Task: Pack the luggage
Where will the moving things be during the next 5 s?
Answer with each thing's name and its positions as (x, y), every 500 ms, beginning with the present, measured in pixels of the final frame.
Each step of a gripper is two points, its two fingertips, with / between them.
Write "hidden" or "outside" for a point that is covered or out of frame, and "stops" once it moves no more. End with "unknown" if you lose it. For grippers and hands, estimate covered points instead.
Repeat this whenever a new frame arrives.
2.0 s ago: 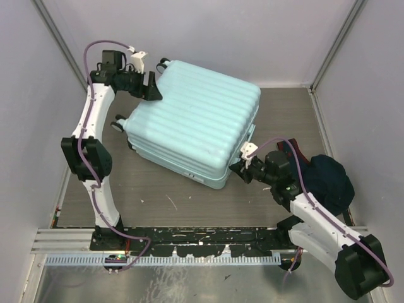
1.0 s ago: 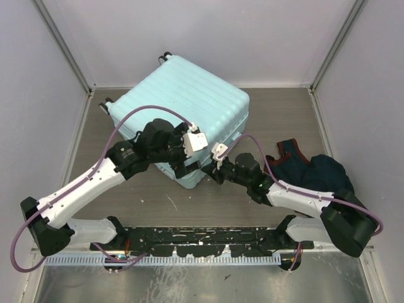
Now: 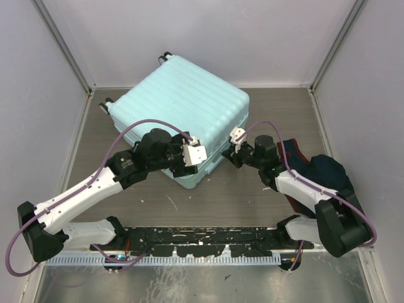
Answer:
robot's left gripper: (188, 143)/(193, 164) (188, 143)/(193, 164) (187, 143)/(192, 164) (187, 143)/(191, 163) (220, 152)/(224, 174) (231, 156)/(240, 176) (220, 151)/(231, 167) (222, 153)/(229, 163) (218, 161)/(218, 162) (201, 176)/(202, 178) (211, 171)/(213, 178)
robot's right gripper: (223, 152)/(223, 152) (220, 154)/(221, 152) (230, 147)/(230, 147) (240, 136)/(240, 136) (238, 135)/(238, 135) (238, 135)/(238, 135) (238, 135)/(238, 135) (238, 135)/(238, 135) (239, 142)/(239, 142) (239, 161)/(239, 161) (239, 159)/(239, 159)

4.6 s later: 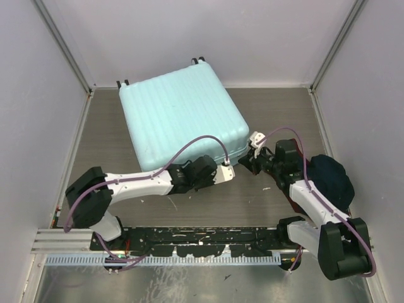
light blue hard-shell suitcase: (182, 121) (183, 121) (187, 126) (189, 135) (188, 134) (189, 133) (189, 133) (189, 133) (191, 133) (200, 134) (205, 134)
robot's left gripper: (203, 174)/(204, 177) (211, 172)/(212, 174) (205, 181)/(205, 182) (192, 193)/(191, 194) (191, 188)/(190, 192) (204, 160)/(201, 186) (144, 99)/(162, 116) (91, 116)/(113, 118) (124, 133)/(140, 136) (133, 132)/(149, 136) (116, 105)/(137, 110)
robot's right gripper: (238, 160)/(238, 160) (239, 159)/(239, 159) (245, 167)/(245, 167) (247, 178)/(247, 177) (244, 169)/(244, 169) (244, 163)/(256, 151) (247, 140)/(262, 127) (248, 137)/(265, 127) (254, 141)/(271, 132) (256, 142)/(273, 134) (271, 125)/(289, 119)

